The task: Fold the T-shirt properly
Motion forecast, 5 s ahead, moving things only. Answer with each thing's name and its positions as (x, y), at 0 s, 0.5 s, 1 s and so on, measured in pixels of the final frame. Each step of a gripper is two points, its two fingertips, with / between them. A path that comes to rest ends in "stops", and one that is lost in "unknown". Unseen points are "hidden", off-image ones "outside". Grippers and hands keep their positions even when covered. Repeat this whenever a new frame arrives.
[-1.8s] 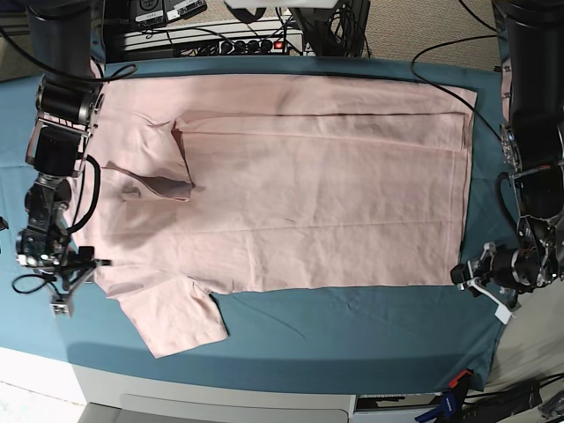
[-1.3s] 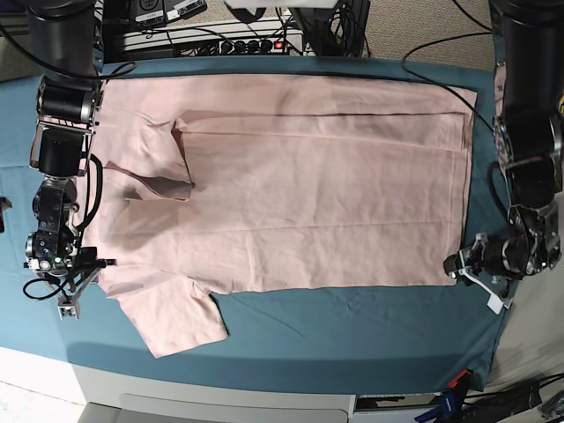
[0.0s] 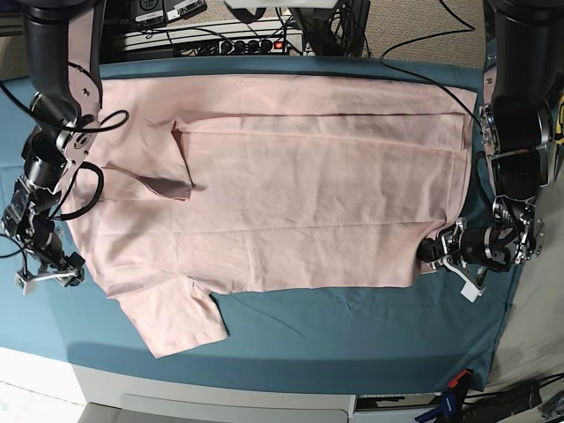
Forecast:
pink T-shirt: (260, 190) (260, 190) (259, 190) (260, 190) (260, 190) (261, 189) (261, 189) (262, 188) (255, 174) (252, 168) (251, 163)
robot's left gripper: (422, 259)/(421, 260) (417, 259)/(416, 259) (414, 262)/(413, 263) (414, 263)/(413, 263) (413, 263)/(413, 263) (420, 269)/(420, 269) (433, 269)/(433, 270) (443, 244)/(442, 244) (466, 233)/(466, 233) (474, 234)/(473, 235) (467, 208)/(467, 208)
robot's right gripper: (86, 276)/(70, 263) (87, 275)/(70, 263) (89, 259)/(76, 244) (107, 265)/(92, 252) (99, 265)/(94, 260) (99, 268)/(98, 268) (117, 257)/(116, 257) (121, 226)/(120, 226) (101, 204)/(100, 204) (80, 199)/(79, 199) (84, 171)/(83, 172)

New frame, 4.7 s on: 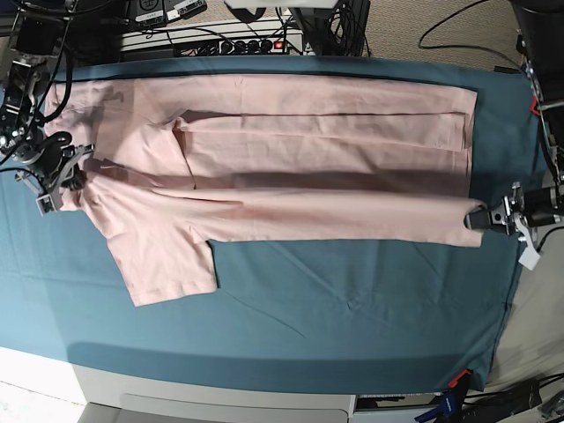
pink T-shirt: (251, 166) (250, 162) (249, 158) stops
robot's left gripper: (472, 231)/(472, 231) (466, 200)/(465, 200) (472, 199)/(472, 199) (475, 193)/(470, 194) (475, 198)/(470, 199) (475, 198)/(470, 199) (475, 198)/(470, 199) (475, 198)/(470, 199) (471, 199)/(466, 200) (461, 199)/(456, 199) (461, 199)/(456, 199)
robot's right gripper: (83, 179)/(82, 179) (81, 165)/(80, 166) (88, 156)/(87, 156) (84, 215)/(68, 216) (117, 255)/(104, 249) (140, 248)/(139, 247) (144, 253)/(144, 253) (106, 253)/(101, 252) (141, 277)/(132, 269) (133, 266)/(122, 258) (138, 259)/(131, 253)

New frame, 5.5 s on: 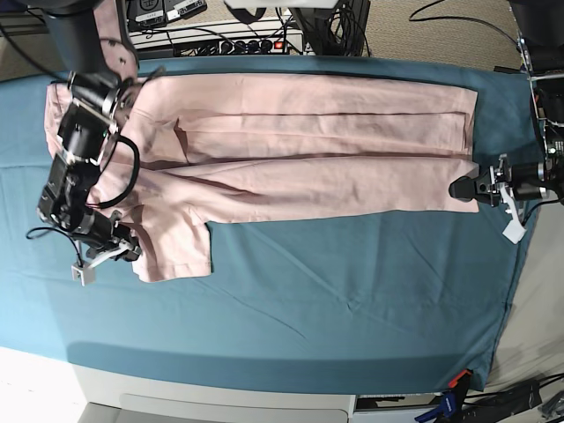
pink T-shirt: (249, 153) (254, 147) (258, 145) stops
robot's left gripper: (461, 199)/(456, 200) (461, 199)/(456, 199) (461, 199)/(456, 199) (461, 199)/(456, 199) (490, 207)/(482, 209) (497, 169)/(489, 173) (474, 172)/(467, 176) (455, 158)/(444, 152) (461, 150)/(448, 145) (450, 165)/(437, 164) (466, 168)/(453, 168)
robot's right gripper: (142, 249)/(141, 249) (156, 205)/(156, 205) (188, 126)/(187, 127) (192, 108)/(185, 113) (221, 122)/(199, 139) (213, 161)/(188, 172) (200, 164)/(174, 173) (194, 166)/(168, 174) stops

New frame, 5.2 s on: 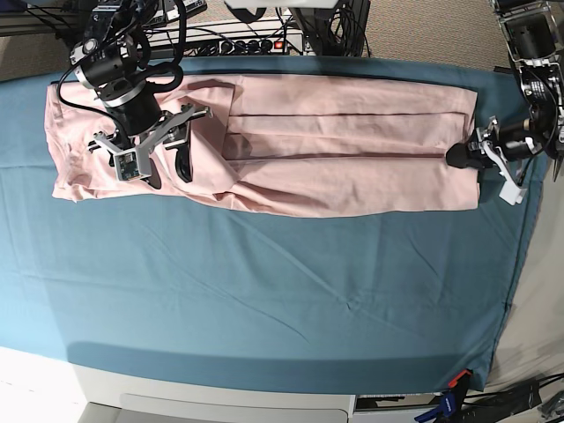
pink T-shirt: (258, 144) (258, 144) (254, 144) (234, 144) (214, 144) (197, 144) (193, 143) stops
robot's left gripper: (460, 165)/(453, 166) (451, 160)/(450, 160) (417, 176)/(415, 176) (322, 177)/(320, 176) (258, 168)/(256, 166) (221, 165)/(219, 163) (202, 164)/(201, 162) (200, 165)/(187, 145) (199, 180)/(199, 179) (272, 166)/(271, 166) (277, 151)/(277, 150)
robot's right gripper: (191, 168)/(164, 175) (123, 168)/(98, 164) (118, 152)/(95, 146) (88, 145)/(66, 138) (55, 129)/(35, 121) (57, 125)/(39, 117) stops

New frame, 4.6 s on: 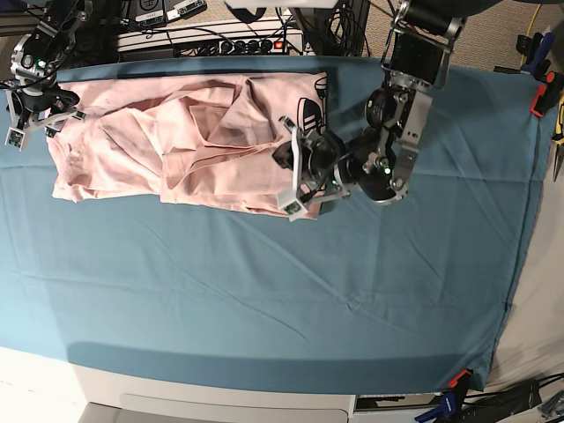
robot's left gripper: (278, 160)/(278, 159) (269, 148)/(269, 148) (226, 127)/(226, 126) (240, 149)/(239, 149) (246, 137)/(245, 137) (188, 109)/(187, 109) (193, 114)/(188, 101) (178, 96)/(175, 78) stops
robot's right gripper: (58, 125)/(39, 117) (60, 127)/(41, 119) (60, 127)/(42, 119) (60, 127)/(42, 119) (60, 127)/(42, 119) (60, 128)/(41, 120) (12, 146)/outside (18, 161)/(12, 150) (42, 136)/(39, 123) (73, 155)/(68, 144) (88, 162)/(84, 151)

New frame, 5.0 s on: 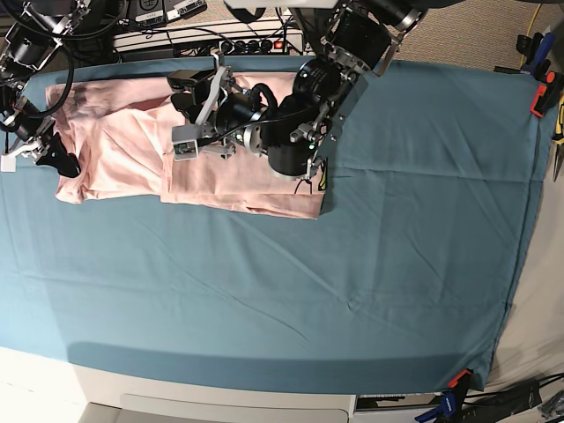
pink T-shirt: (193, 142) (196, 142) (206, 141) (232, 141) (238, 142) (245, 144) stops
robot's left gripper: (176, 99)/(173, 80) (177, 113)/(174, 94) (292, 174)/(284, 157) (384, 190)/(375, 177) (393, 192)/(383, 179) (393, 192)/(383, 179) (393, 192)/(383, 179) (393, 192)/(383, 179) (393, 192)/(383, 178) (393, 174)/(383, 161) (392, 171)/(382, 158)
robot's right gripper: (88, 162)/(84, 151) (88, 165)/(88, 164) (115, 140)/(114, 140) (190, 137)/(188, 137) (268, 162)/(266, 163) (280, 165)/(279, 166) (294, 163)/(292, 164) (313, 151)/(292, 164) (317, 178)/(297, 194) (132, 202)/(106, 198) (144, 185)/(131, 178)

